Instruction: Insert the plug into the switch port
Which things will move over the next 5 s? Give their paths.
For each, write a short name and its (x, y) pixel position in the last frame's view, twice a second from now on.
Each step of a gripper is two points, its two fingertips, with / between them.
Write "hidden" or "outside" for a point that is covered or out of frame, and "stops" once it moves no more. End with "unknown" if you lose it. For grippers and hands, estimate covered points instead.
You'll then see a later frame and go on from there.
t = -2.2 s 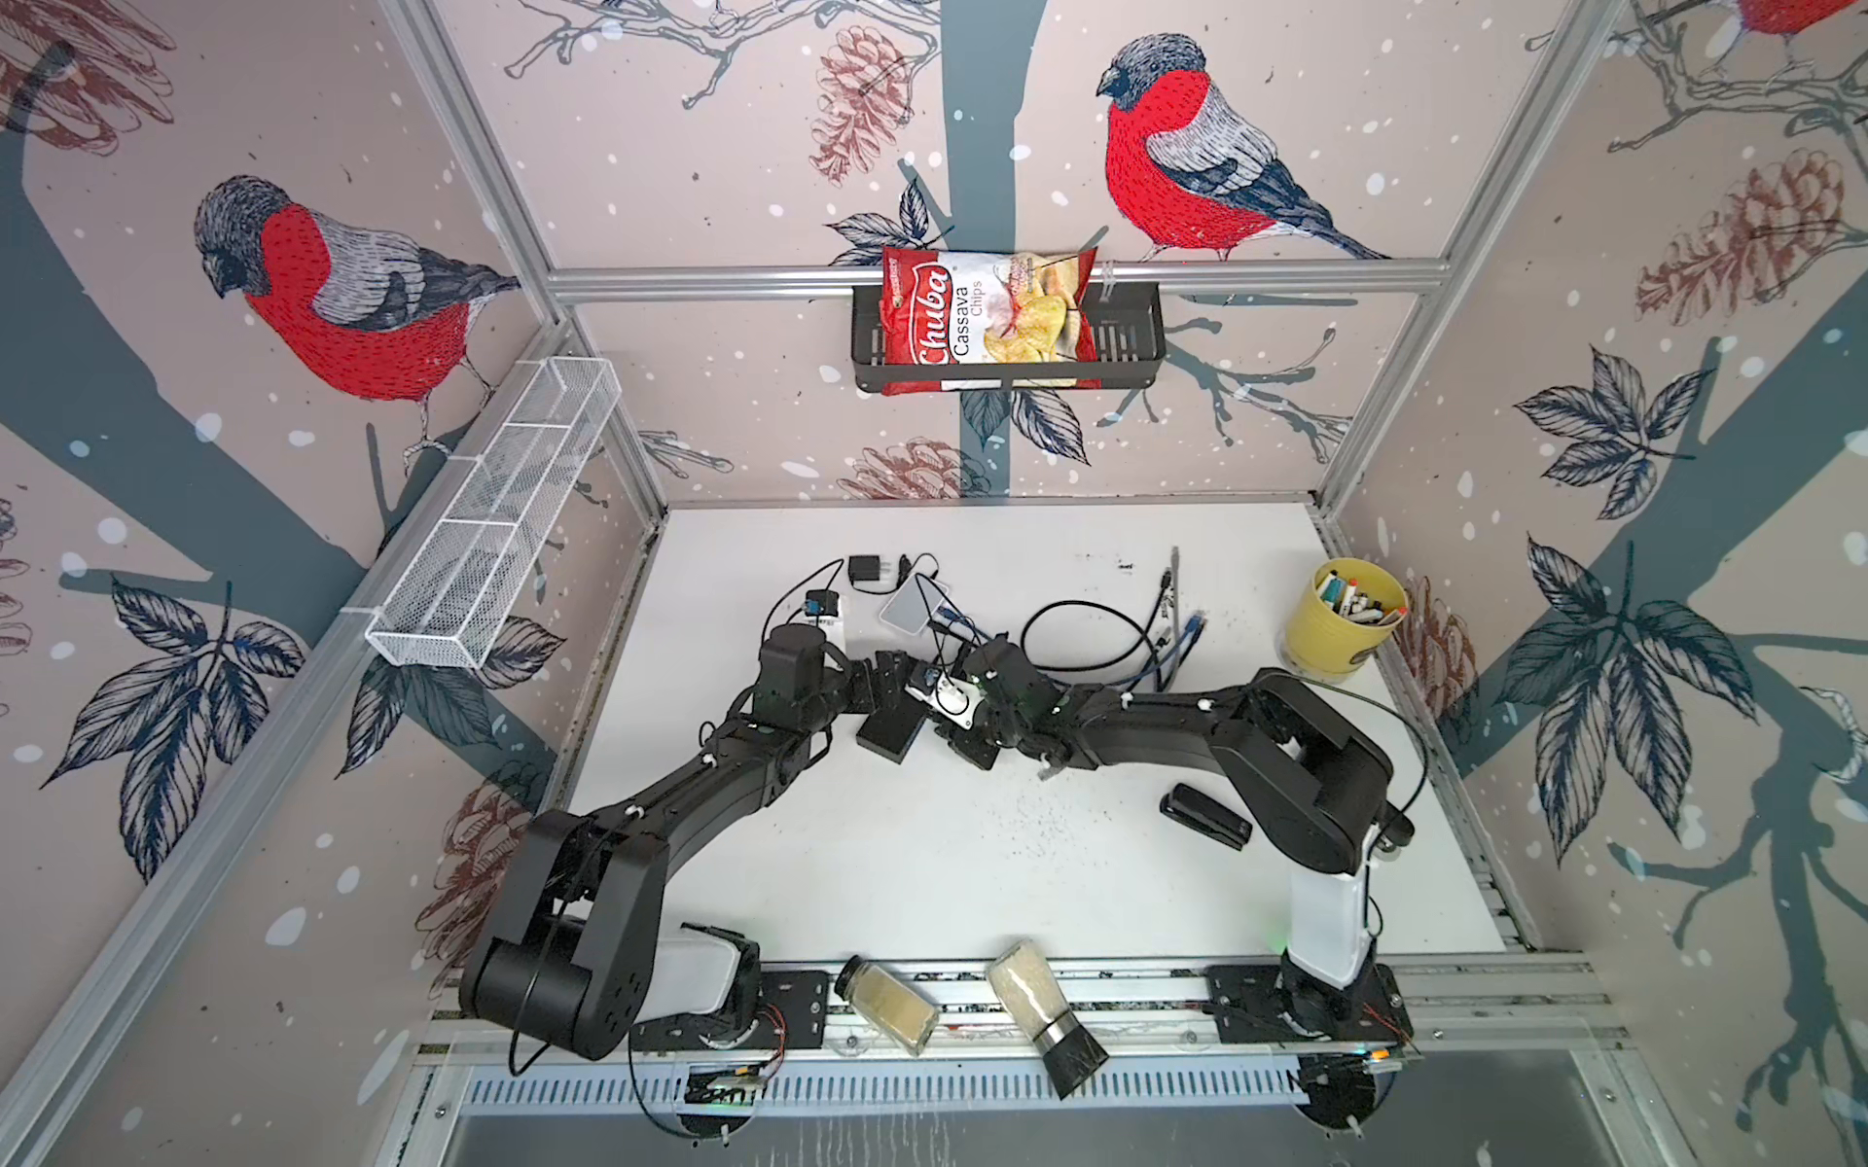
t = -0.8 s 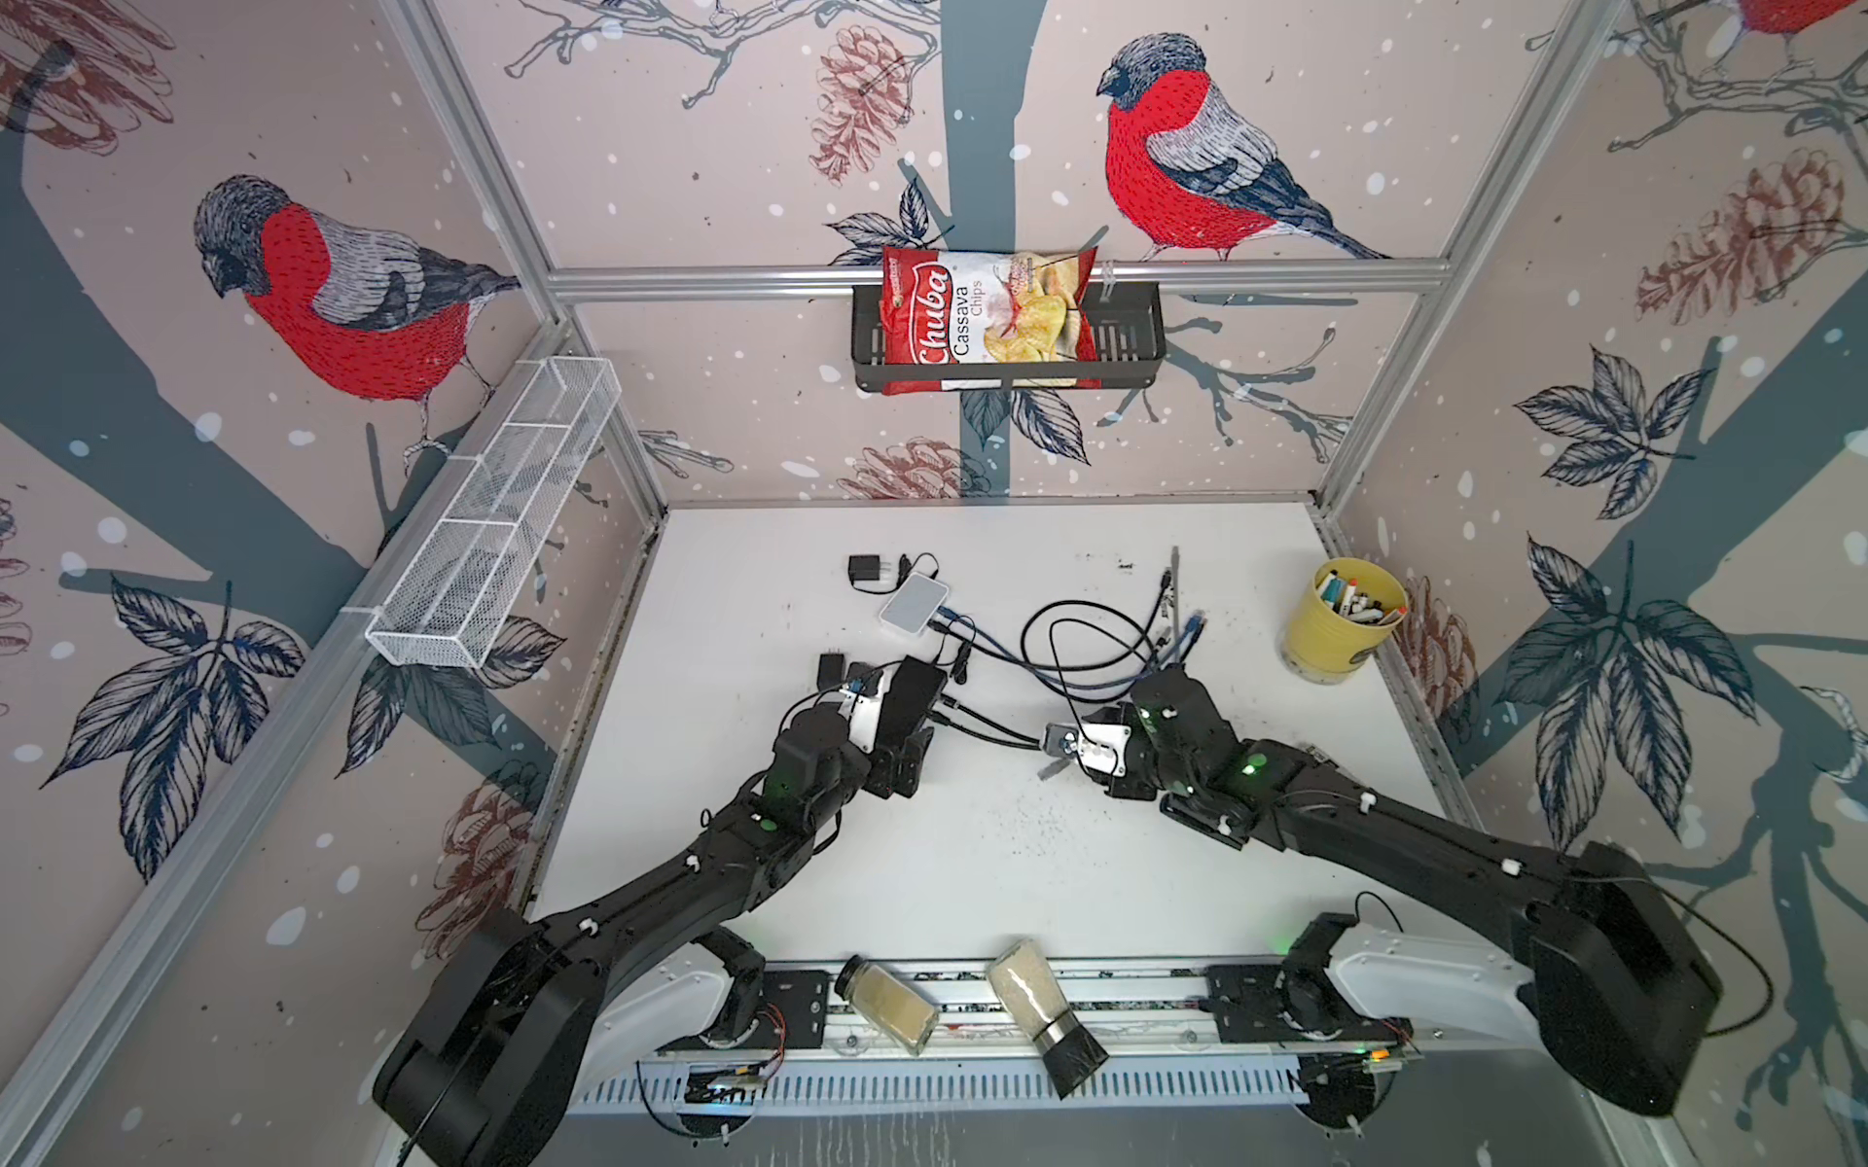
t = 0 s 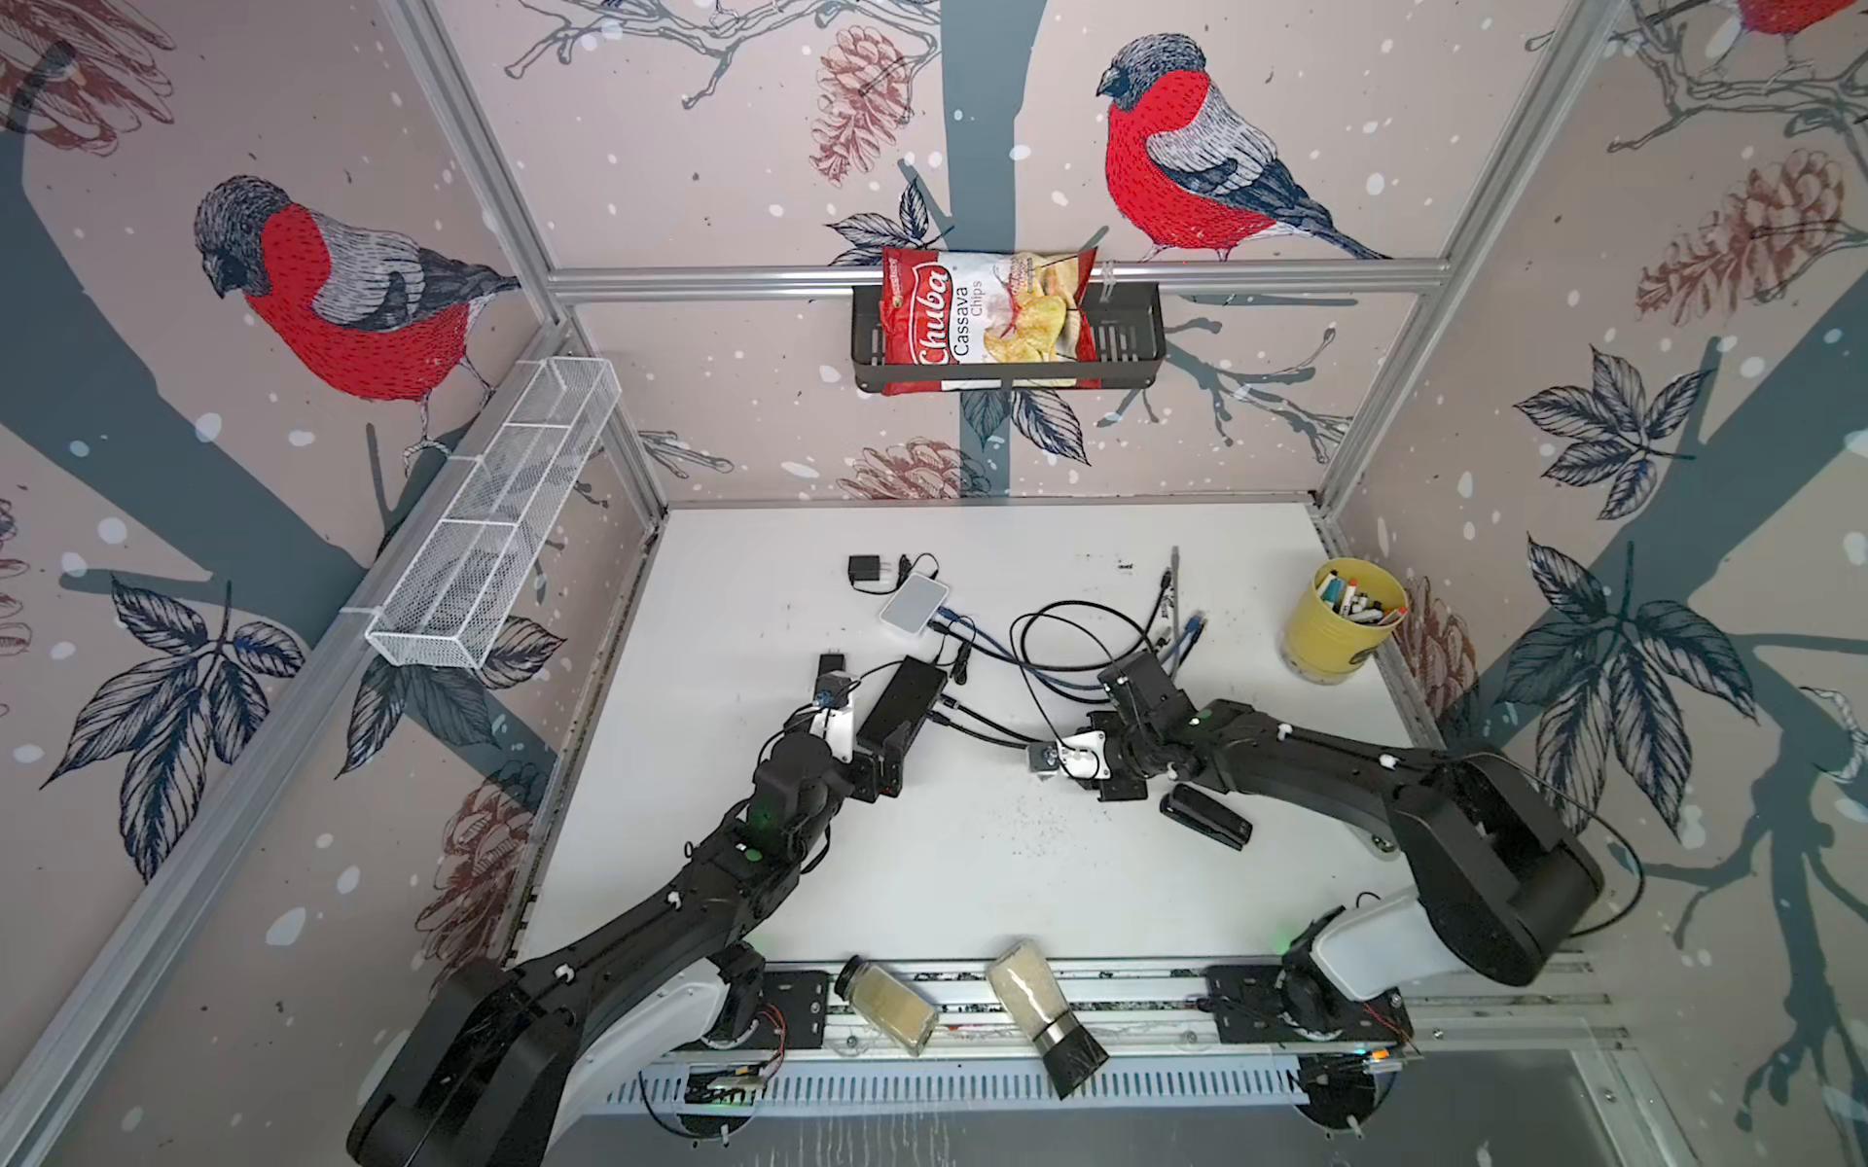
grey ethernet cable with plug: (1138, 680) (1138, 680) (1138, 680) (1138, 684) (1122, 700) (1102, 719) (1093, 724) (1092, 724) (1085, 728) stops
robot's left gripper: (836, 708)/(905, 725) (832, 710)/(901, 725) (833, 709)/(902, 724) (833, 705)/(902, 719) (806, 695)/(877, 693) (794, 696)/(863, 686) (791, 698)/(855, 681) (807, 705)/(864, 688) (843, 703)/(886, 692) (863, 711)/(892, 704) (872, 715)/(896, 711)
robot's right gripper: (1073, 775)/(1070, 754) (1066, 778)/(1062, 758) (1064, 771)/(1061, 757) (1062, 768)/(1062, 765) (1034, 770)/(1034, 765) (992, 744)/(994, 740) (990, 748)/(992, 744) (981, 741)/(983, 738) (956, 757)/(959, 753) (939, 751)/(941, 747) (934, 756)/(937, 752)

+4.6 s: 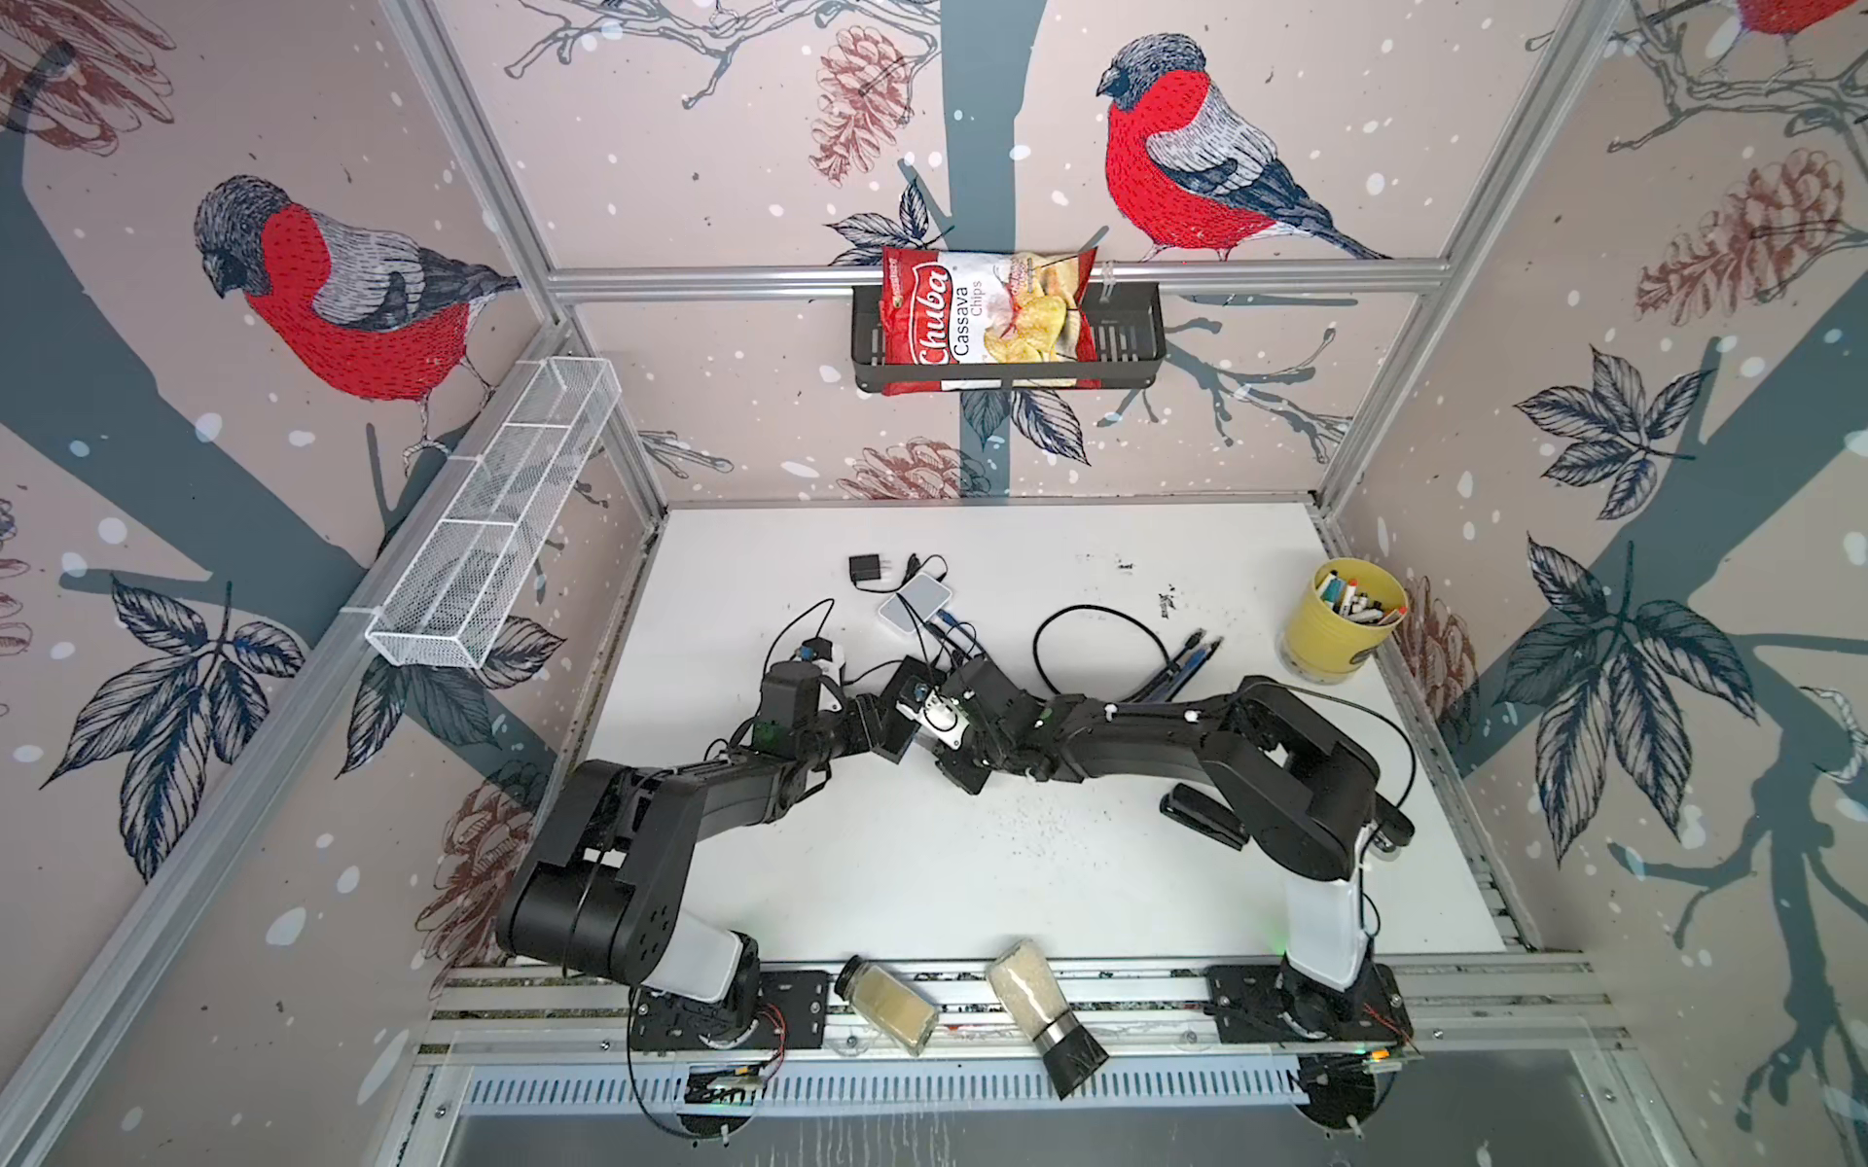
robot's left gripper: (864, 713)/(893, 707) (873, 716)/(896, 712) (873, 717)/(896, 714) (872, 715)/(895, 712) (873, 713)/(896, 711) (875, 714)/(898, 711) (875, 711)/(898, 709) (875, 707)/(898, 705) (871, 702)/(912, 699) (857, 703)/(915, 697) (827, 704)/(888, 695)

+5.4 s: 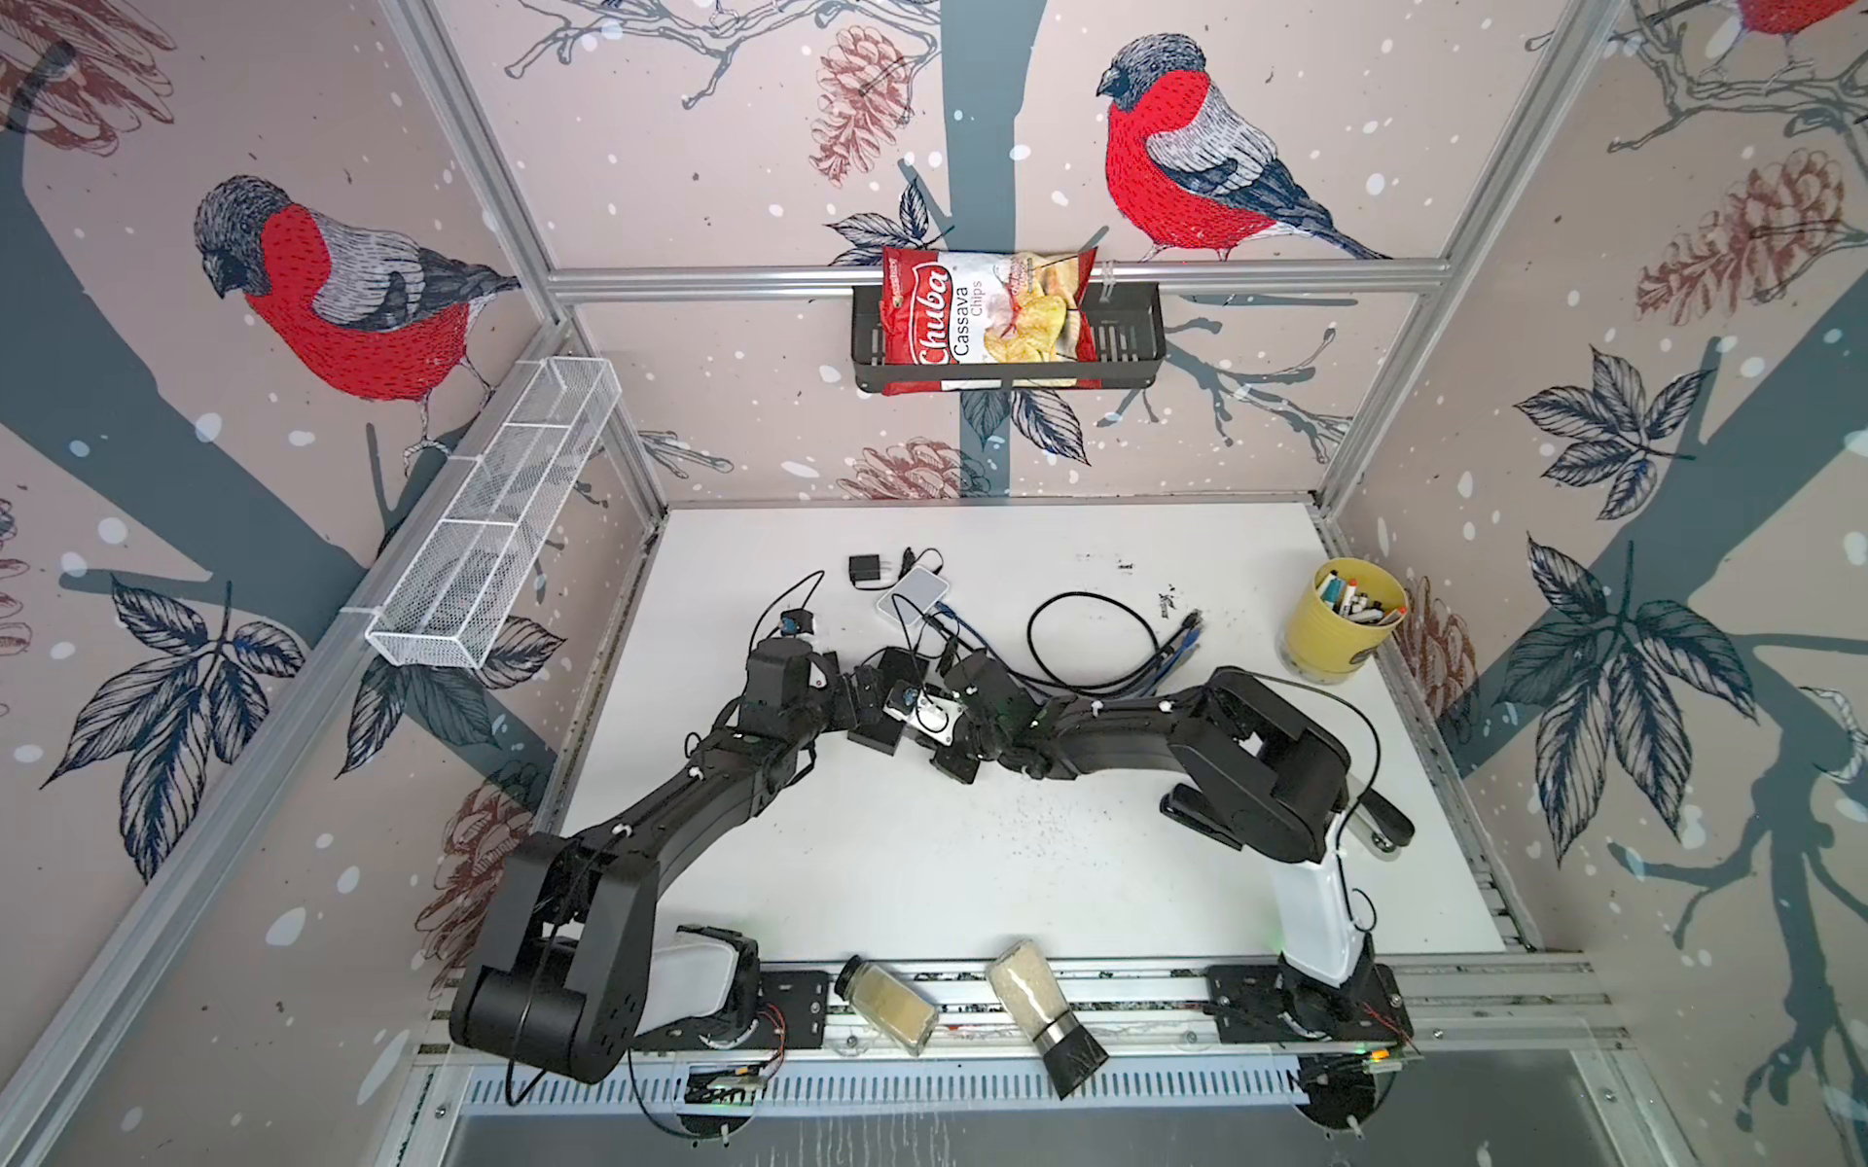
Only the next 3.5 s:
robot's left gripper: (816, 685)/(879, 675) (774, 674)/(842, 659) (697, 709)/(772, 686) (693, 706)/(768, 691) (682, 682)/(758, 666) (662, 689)/(739, 670) (709, 697)/(779, 688) (727, 649)/(798, 646)
robot's right gripper: (921, 741)/(924, 736) (921, 736)/(951, 675) (1104, 637)/(1168, 618) (1204, 666)/(1274, 669) (1231, 650)/(1302, 659) stops

